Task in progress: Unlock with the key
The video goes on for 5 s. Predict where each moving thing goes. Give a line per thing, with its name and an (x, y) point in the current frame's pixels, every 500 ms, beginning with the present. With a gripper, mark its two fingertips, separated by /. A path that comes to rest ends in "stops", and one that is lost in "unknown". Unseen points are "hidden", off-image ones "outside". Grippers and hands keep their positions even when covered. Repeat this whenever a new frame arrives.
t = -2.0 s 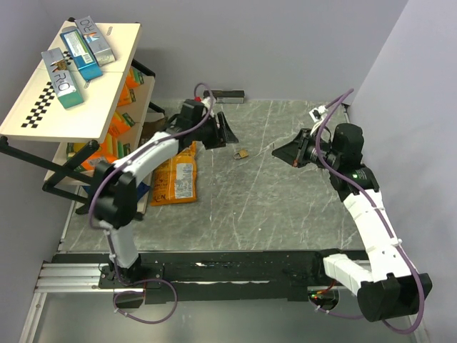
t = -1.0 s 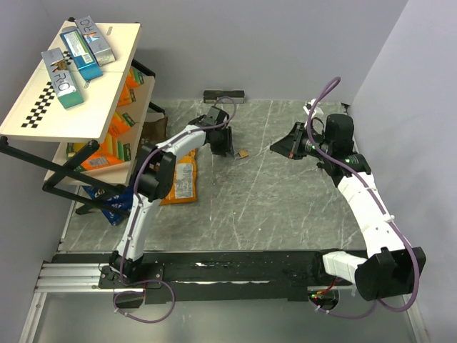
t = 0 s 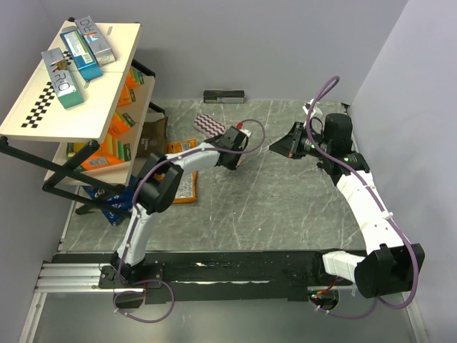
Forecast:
small brass padlock: (238, 161) (228, 171) (228, 168) (228, 166) hidden (228, 166) (228, 166) (228, 166) (228, 166) (230, 165) (237, 159)
robot's left gripper: (228, 165)/(231, 166) (215, 166)/(222, 170) (225, 160)/(233, 164) (226, 161)/(237, 166) (219, 166)/(236, 173) (221, 163)/(237, 169) (220, 166)/(234, 170) (223, 163)/(234, 167) (227, 164)/(232, 165) (229, 160)/(235, 158) (235, 158)/(240, 154)
robot's right gripper: (270, 147)/(270, 147) (269, 147)/(269, 147) (269, 147)/(269, 147) (269, 148)/(269, 148) (269, 148)/(269, 148) (269, 148)/(269, 148) (269, 148)/(269, 148) (269, 151)/(269, 151) (268, 153)/(268, 153) (255, 167)/(255, 167) (246, 175)/(246, 175)

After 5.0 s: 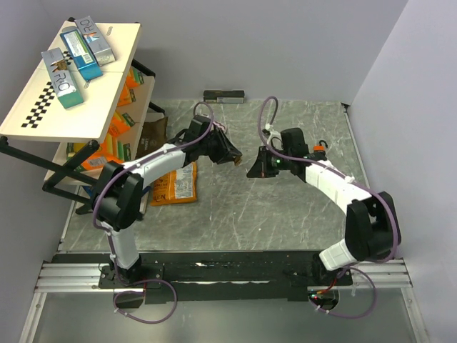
small brass padlock: (237, 159) (238, 159) (238, 158) (238, 158) (238, 155) (237, 152) (236, 149) (237, 145) (239, 142) (241, 141) (244, 143)
robot's left gripper: (235, 158)/(240, 154) (237, 156)/(242, 153) (237, 157)/(242, 153) (237, 156)/(242, 152) (236, 153)/(241, 149) (235, 151)/(240, 147) (235, 147)/(240, 144) (236, 143)/(241, 140) (237, 139)/(241, 135) (238, 140)/(242, 136) (242, 143)/(246, 139)
robot's right gripper: (247, 175)/(247, 175) (242, 170)/(242, 170) (242, 169)/(242, 169) (243, 167)/(243, 167) (242, 164)/(242, 164) (240, 161)/(240, 161) (239, 158)/(239, 158) (240, 154)/(240, 154) (243, 149)/(243, 149) (246, 149)/(246, 149) (251, 152)/(251, 152)

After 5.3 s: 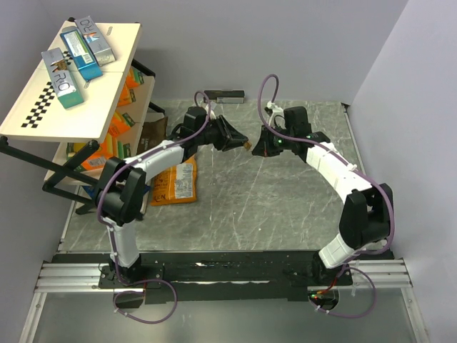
small brass padlock: (246, 144) (244, 149) (236, 158) hidden (228, 151) (228, 151) (228, 151) (228, 151) hidden hidden hidden
robot's left gripper: (244, 144)/(247, 140) (247, 148)/(248, 146) (243, 155)/(243, 155) (231, 148)/(244, 142) (237, 142)/(241, 141) (249, 144)/(251, 144) (250, 146)/(250, 145) (254, 147)/(254, 147) (253, 153)/(253, 153) stops
robot's right gripper: (253, 152)/(253, 152) (256, 148)/(256, 148) (249, 166)/(249, 166) (247, 162)/(247, 162) (252, 150)/(252, 150) (251, 151)/(251, 151) (251, 150)/(251, 150) (254, 157)/(257, 155) (251, 158)/(253, 156) (248, 162)/(250, 160) (247, 162)/(247, 162)

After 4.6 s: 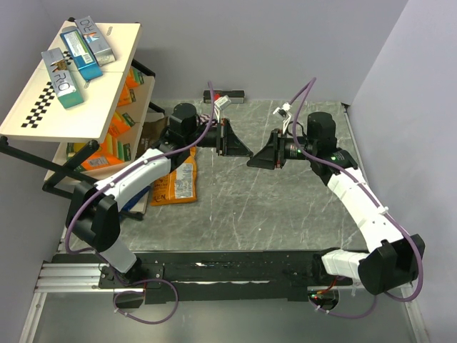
small silver key: (250, 158) (250, 157) (256, 157) (264, 155) (265, 152) (264, 151) (264, 152) (248, 173) (254, 169) (256, 165) hidden
robot's left gripper: (252, 154)/(252, 154) (252, 153)/(252, 153) (235, 132)/(245, 131) (217, 148)/(234, 153) (220, 146)/(235, 154) (221, 146)/(233, 154) (228, 152)/(230, 153) (234, 160)/(234, 160) (228, 143)/(240, 138) (219, 149)/(230, 143) (225, 142)/(237, 138)
robot's right gripper: (247, 163)/(249, 161) (247, 162)/(247, 162) (253, 162)/(253, 162) (263, 160)/(263, 160) (263, 158)/(263, 158) (262, 156)/(262, 156) (262, 157)/(262, 157) (246, 179)/(246, 179) (253, 174)/(253, 174) (256, 170)/(256, 170) (258, 168)/(258, 168)

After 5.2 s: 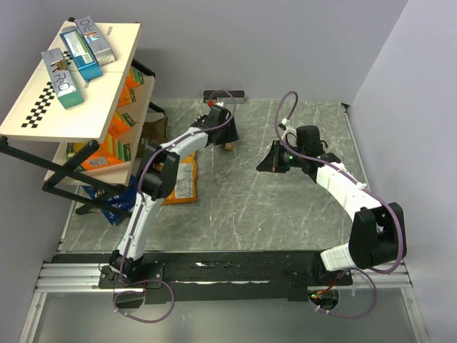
small brass padlock: (229, 146) hidden hidden hidden (230, 166) (234, 169) stops
robot's left gripper: (225, 142)/(238, 139) (223, 147)/(236, 149) (223, 146)/(236, 149) (229, 147)/(232, 147) (228, 164)/(233, 162) (233, 170)/(238, 167) stops
robot's right gripper: (258, 168)/(258, 168) (257, 167)/(257, 167) (257, 170)/(257, 170) (257, 170)/(257, 170) (245, 179)/(245, 179) (238, 190)/(238, 190) (236, 184)/(236, 184) (239, 181)/(239, 181) stops

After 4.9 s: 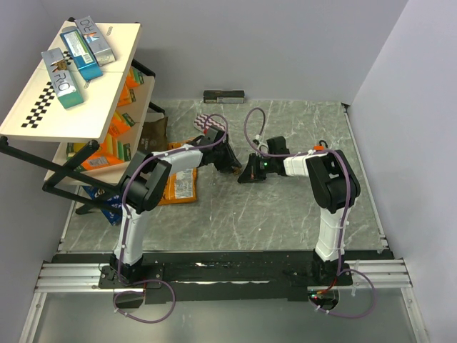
small brass padlock: (237, 169) (237, 169) (237, 168) (238, 168) (238, 166) (238, 165) hidden hidden hidden hidden (233, 138)
robot's left gripper: (235, 170)/(240, 167) (236, 170)/(241, 167) (236, 170)/(241, 167) (236, 169)/(241, 166) (236, 167)/(241, 164) (236, 165)/(241, 163) (236, 164)/(241, 161) (234, 161)/(239, 158) (233, 160)/(238, 157) (232, 155)/(237, 152) (232, 147)/(237, 144)
robot's right gripper: (238, 181)/(238, 181) (237, 181)/(237, 181) (238, 180)/(238, 180) (237, 178)/(237, 178) (238, 176)/(238, 176) (239, 174)/(239, 174) (238, 172)/(238, 172) (235, 168)/(235, 168) (235, 165)/(235, 165) (235, 159)/(235, 159) (234, 152)/(234, 152)

